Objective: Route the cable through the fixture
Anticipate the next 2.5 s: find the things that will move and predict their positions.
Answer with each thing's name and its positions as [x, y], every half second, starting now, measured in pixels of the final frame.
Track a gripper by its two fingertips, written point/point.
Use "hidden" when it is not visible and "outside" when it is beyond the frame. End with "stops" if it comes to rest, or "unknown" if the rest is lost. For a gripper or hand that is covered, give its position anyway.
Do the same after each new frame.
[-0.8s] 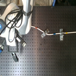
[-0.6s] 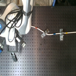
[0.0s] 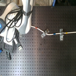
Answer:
robot's right gripper: [17, 32]/[17, 31] [17, 31]/[17, 30] [17, 31]/[17, 30] [17, 30]/[17, 30] [17, 30]/[17, 30] [16, 29]/[17, 29]

